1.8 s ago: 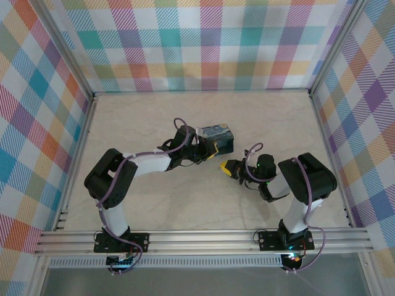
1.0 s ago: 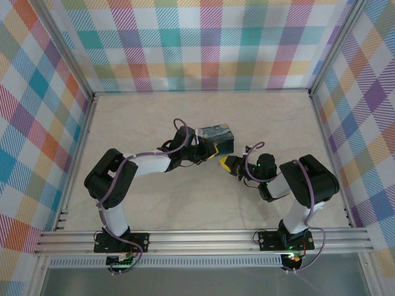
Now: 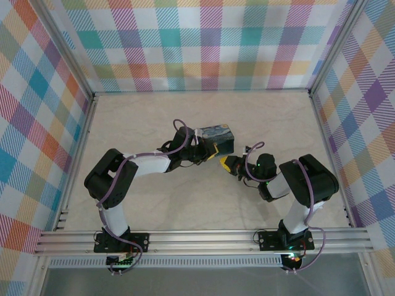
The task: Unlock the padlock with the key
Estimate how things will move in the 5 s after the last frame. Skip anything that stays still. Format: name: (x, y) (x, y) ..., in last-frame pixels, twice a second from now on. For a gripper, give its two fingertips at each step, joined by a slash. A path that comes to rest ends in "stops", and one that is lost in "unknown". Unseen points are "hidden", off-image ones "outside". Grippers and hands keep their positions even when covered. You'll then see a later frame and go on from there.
small padlock with key: (218, 155) (218, 154) (218, 153) (218, 153) (217, 152) (217, 151) (216, 149) (214, 148) (214, 148) (215, 150) (217, 153)
robot's right gripper: (221, 159)/(221, 160) (221, 158)/(221, 158) (221, 155)/(221, 155) (222, 155)/(222, 155) (221, 154)/(221, 154) (220, 154)/(220, 154) (219, 152)/(219, 152) (217, 150)/(217, 150) (217, 149)/(217, 149) (217, 149)/(217, 149) (220, 149)/(220, 156)

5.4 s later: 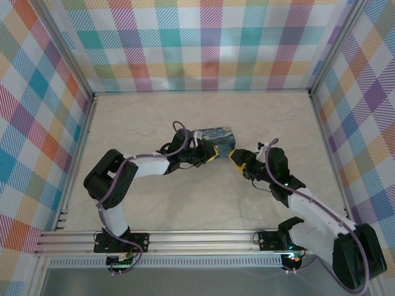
small padlock with key: (220, 159) (219, 161) (217, 162) (216, 164) (214, 165) (214, 165) (211, 168) (209, 170) stops
robot's left gripper: (216, 155)/(217, 154) (216, 155)/(217, 154) (217, 155)/(217, 155) (216, 156)/(217, 155) (216, 156)/(217, 155) (216, 156)/(217, 156) (213, 160)/(215, 159) (209, 165)/(213, 162) (202, 165)/(208, 161) (191, 161)/(199, 156) (191, 156)/(199, 151)
robot's right gripper: (230, 154)/(235, 162) (230, 164)/(240, 167) (226, 166)/(236, 165) (218, 165)/(227, 162) (215, 163)/(222, 160) (218, 162)/(218, 162) (216, 165)/(216, 165) (213, 170)/(214, 170) (214, 173)/(214, 173) stops

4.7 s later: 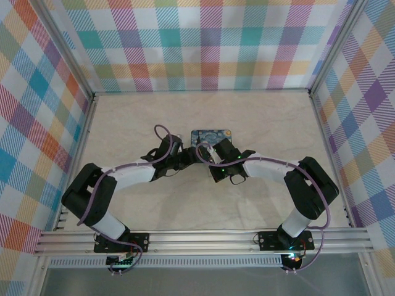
robot's left gripper: (192, 160)/(199, 155) (190, 154)/(197, 149) (184, 163)/(192, 158) (182, 169)/(190, 164) (182, 171)/(190, 165) (182, 173)/(190, 167) (182, 173)/(190, 168) (182, 174)/(191, 169) (183, 174)/(191, 169) (183, 174)/(191, 169) (178, 174)/(187, 169)

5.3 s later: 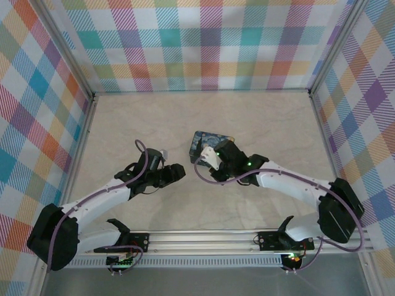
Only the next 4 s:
robot's left gripper: (174, 178)/(184, 173) (169, 179)/(186, 172) (177, 173)/(194, 168) (177, 174)/(195, 170) (176, 175)/(194, 171) (173, 174)/(191, 169) (142, 164)/(163, 156) (106, 163)/(129, 156) (117, 152)/(139, 147)
robot's right gripper: (212, 168)/(212, 168) (236, 160)/(237, 160) (266, 163)/(266, 163) (261, 161)/(262, 161) (258, 161)/(260, 161) (257, 151)/(267, 153) (263, 152)/(285, 159) (276, 155)/(298, 162) (270, 146)/(291, 150)

